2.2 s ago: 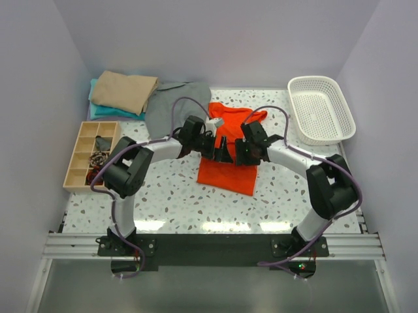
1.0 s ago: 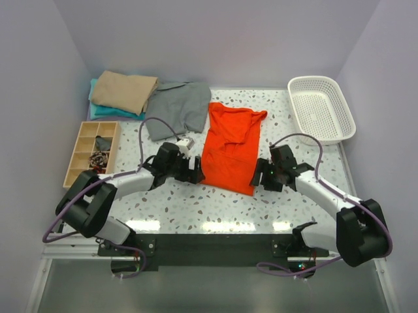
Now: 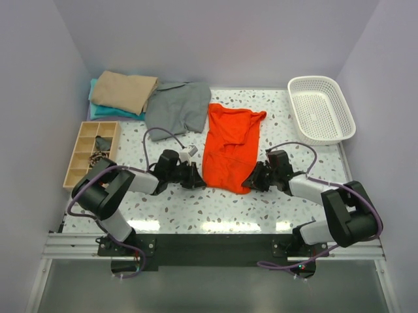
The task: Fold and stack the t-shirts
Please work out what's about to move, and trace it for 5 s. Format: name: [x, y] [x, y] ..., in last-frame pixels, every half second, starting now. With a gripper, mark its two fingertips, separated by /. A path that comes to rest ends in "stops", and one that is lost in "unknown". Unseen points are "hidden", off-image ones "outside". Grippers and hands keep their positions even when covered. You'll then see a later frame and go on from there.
orange t-shirt: [232, 147] [232, 159] [232, 176] [230, 169] [230, 160] [231, 159] stops
robot's left gripper: [205, 184]/[206, 184] [202, 191]/[202, 191] [202, 213]/[202, 213] [203, 180]/[203, 180] [205, 142]/[205, 142] [199, 125]/[217, 127] [208, 120]/[223, 126] [216, 148]/[230, 152] [220, 137]/[233, 140] [205, 126]/[221, 130] [207, 115]/[222, 121]
robot's right gripper: [242, 185]/[244, 186] [251, 192]/[252, 192] [261, 210]/[261, 210] [258, 184]/[259, 184] [251, 147]/[252, 147] [251, 135]/[261, 137] [245, 135]/[255, 136] [243, 151]/[251, 153] [240, 144]/[248, 145] [246, 131]/[255, 132] [248, 119]/[257, 120]

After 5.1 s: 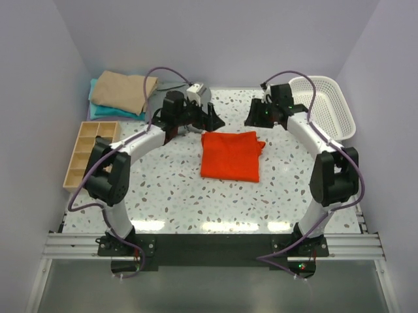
orange t-shirt: [231, 156] [230, 156] [225, 153] [225, 153] [226, 153] [241, 159] [248, 161] [248, 161] [247, 161] [241, 162] [238, 160]
robot's left gripper: [210, 118]/[224, 124] [215, 146]/[227, 150] [206, 136]/[221, 141] [193, 145]/[210, 150] [199, 148]/[214, 152] [228, 150]/[233, 153] [229, 156]/[230, 156] [229, 156]/[230, 157] [229, 156]/[230, 157] [229, 156]/[229, 156] [221, 155]/[221, 155]
robot's right gripper: [246, 124]/[255, 125] [246, 148]/[254, 149] [251, 145]/[263, 147] [247, 144]/[258, 145] [249, 139]/[262, 140] [253, 140]/[265, 141] [265, 153]/[285, 157] [265, 155]/[285, 160] [259, 149]/[269, 153] [250, 151]/[251, 151] [258, 140]/[272, 145]

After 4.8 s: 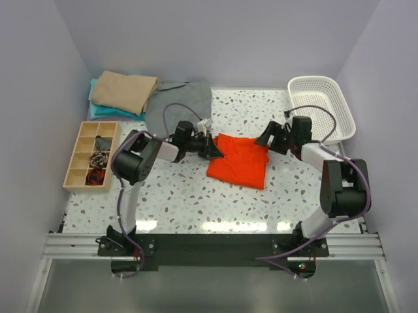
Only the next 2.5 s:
orange t-shirt: [239, 161] [234, 157] [184, 108] [127, 73] [121, 91] [119, 92]
robot's left gripper: [222, 155]/[223, 155] [217, 148]/[217, 148] [209, 103]/[209, 103] [117, 62]/[118, 62] [105, 87]/[123, 84] [91, 39]/[119, 42]

